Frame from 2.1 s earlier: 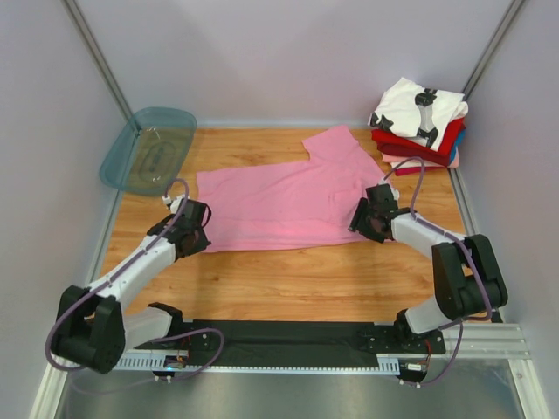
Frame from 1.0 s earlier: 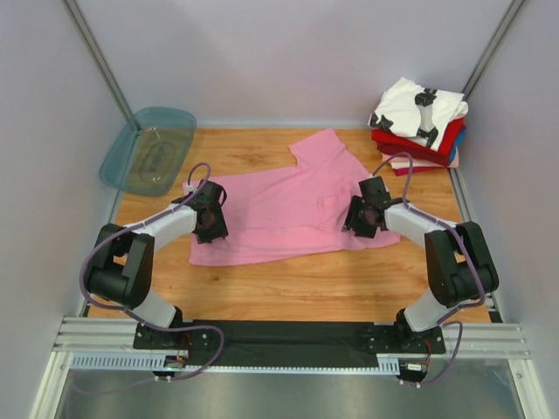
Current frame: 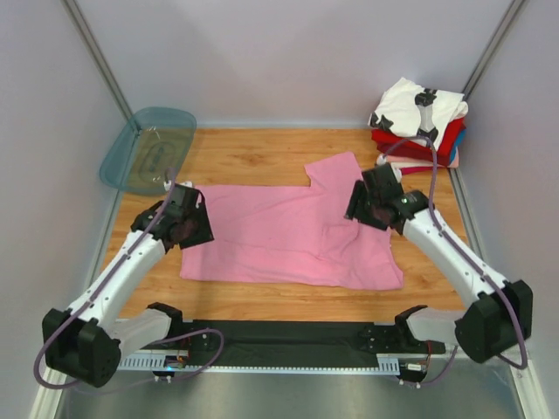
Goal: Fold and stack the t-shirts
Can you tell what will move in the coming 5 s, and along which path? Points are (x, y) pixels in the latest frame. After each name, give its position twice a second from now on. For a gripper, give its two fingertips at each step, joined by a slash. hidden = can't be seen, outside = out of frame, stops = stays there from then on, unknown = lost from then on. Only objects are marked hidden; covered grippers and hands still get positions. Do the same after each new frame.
pink t-shirt: (293, 229) (293, 229) (293, 229) (293, 231) (292, 233) (292, 235) (292, 235) (292, 235) (292, 234) (292, 234) (291, 246)
robot's left gripper: (199, 241)/(212, 237) (166, 228)/(183, 226) (169, 229)/(186, 227) (171, 229)/(188, 228) (186, 204)/(207, 202) (199, 181)/(217, 179) (196, 183)/(212, 180) (206, 188)/(206, 188) (205, 188)/(205, 188) (195, 190)/(195, 190) (190, 212)/(190, 212)
robot's right gripper: (348, 216)/(367, 222) (344, 143)/(367, 149) (341, 151)/(364, 157) (347, 159)/(347, 160) (365, 173)/(365, 173) (373, 188)/(373, 188) (369, 184)/(369, 184) (369, 184)/(369, 184) (363, 175)/(363, 175) (370, 173)/(370, 173) (378, 201)/(378, 201)

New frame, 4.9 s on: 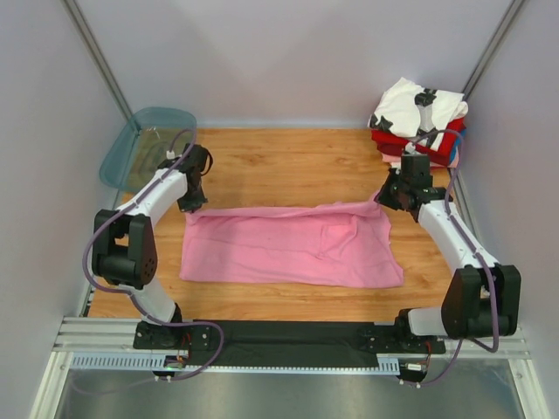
pink t-shirt: (291, 245) (292, 248) (292, 248) (287, 235) (295, 238) (297, 245) (297, 246) (296, 246) (271, 231) (257, 222) (257, 222)
robot's left gripper: (191, 211)/(191, 211) (177, 234)/(200, 227) (191, 229)/(212, 224) (207, 235)/(224, 233) (235, 256)/(251, 255) (244, 262)/(261, 262) (205, 231)/(225, 237) (178, 235)/(201, 241) (176, 240)/(200, 244) (200, 261)/(221, 263) (207, 268)/(227, 268)
robot's right gripper: (377, 198)/(377, 198) (378, 220)/(400, 232) (357, 231)/(379, 241) (333, 210)/(353, 217) (295, 159)/(310, 165) (295, 144)/(313, 148) (342, 182)/(366, 186) (331, 210)/(352, 212) (288, 176)/(305, 178) (274, 154)/(292, 157) (291, 194)/(309, 196)

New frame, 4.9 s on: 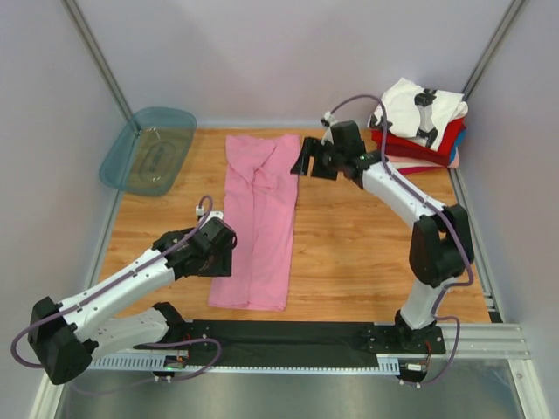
pink t-shirt: (257, 222) (257, 222) (257, 222) (258, 222) (261, 222) (265, 223) (271, 225) (273, 215) (273, 206) stops
robot's left gripper: (206, 269)/(227, 269) (209, 288)/(226, 284) (207, 296)/(222, 291) (209, 297)/(220, 294) (218, 302)/(230, 300) (228, 307)/(228, 307) (232, 303)/(232, 303) (240, 281)/(240, 281) (236, 257)/(236, 257) (233, 237)/(233, 237) (234, 235)/(234, 235)
robot's right gripper: (292, 173)/(310, 176) (291, 290)/(306, 290) (276, 305)/(288, 304) (283, 302)/(283, 302) (298, 297)/(298, 297) (303, 299)/(303, 299) (319, 308)/(319, 308) (320, 284)/(320, 284) (319, 246)/(319, 246) (312, 226)/(312, 226) (311, 225)/(311, 225)

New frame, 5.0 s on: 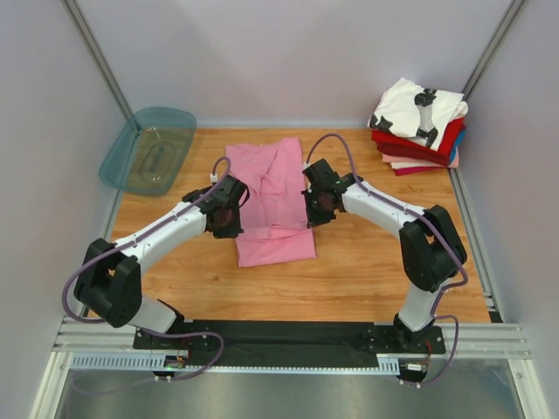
robot's left gripper: (234, 235)/(234, 235) (235, 225)/(235, 225) (234, 227)/(234, 227) (234, 222)/(234, 222) (219, 184)/(237, 180) (228, 217)/(243, 216) (239, 242)/(251, 241) (239, 253)/(249, 252) (230, 258)/(245, 258) (230, 267)/(247, 266) (236, 271)/(251, 270)
robot's right gripper: (311, 225)/(311, 225) (309, 211)/(309, 211) (308, 214)/(308, 214) (307, 211)/(307, 211) (306, 172)/(324, 173) (300, 213)/(300, 213) (306, 243)/(306, 243) (305, 246)/(305, 246) (302, 253)/(320, 252) (317, 255)/(341, 254) (319, 255)/(334, 257)

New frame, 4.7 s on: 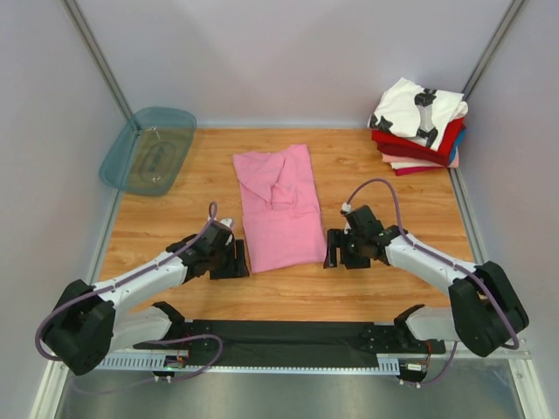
pink t-shirt: (280, 208) (280, 208) (278, 209) (278, 209) (278, 209) (280, 218) (280, 206) (279, 198) (277, 186) stops
robot's left gripper: (232, 275)/(248, 274) (236, 271)/(251, 269) (233, 274)/(247, 272) (238, 269)/(250, 267) (249, 268)/(249, 268) (242, 275)/(242, 275) (244, 246)/(244, 246) (241, 213)/(241, 213) (239, 151)/(245, 149) (242, 175)/(252, 171) (230, 197)/(242, 197)
robot's right gripper: (325, 265)/(345, 266) (316, 252)/(322, 253) (312, 263)/(326, 265) (312, 263)/(323, 265) (316, 265)/(317, 265) (321, 274)/(321, 274) (321, 249)/(321, 249) (318, 211)/(318, 211) (297, 136)/(320, 142) (308, 160)/(332, 168) (304, 169)/(326, 176)

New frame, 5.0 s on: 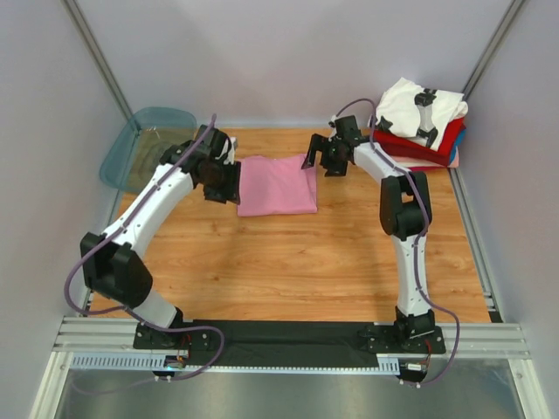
pink t-shirt: (277, 185) (265, 189) (272, 189) (315, 155) (347, 125) (376, 101) (401, 102) (406, 109) (415, 107) stops
robot's left gripper: (227, 202)/(239, 202) (198, 230)/(210, 231) (196, 226)/(208, 228) (196, 226)/(208, 228) (196, 226)/(208, 228) (197, 228)/(208, 230) (198, 231)/(209, 232) (200, 232)/(211, 234) stops
robot's right gripper: (304, 168)/(325, 175) (291, 179)/(293, 180) (298, 176)/(298, 176) (332, 142)/(332, 142) (352, 90)/(352, 90) (394, 74)/(394, 74) (433, 76)/(433, 76) (445, 99)/(445, 99) (456, 104)/(456, 104) (461, 109)/(461, 109) (460, 110)/(468, 115)

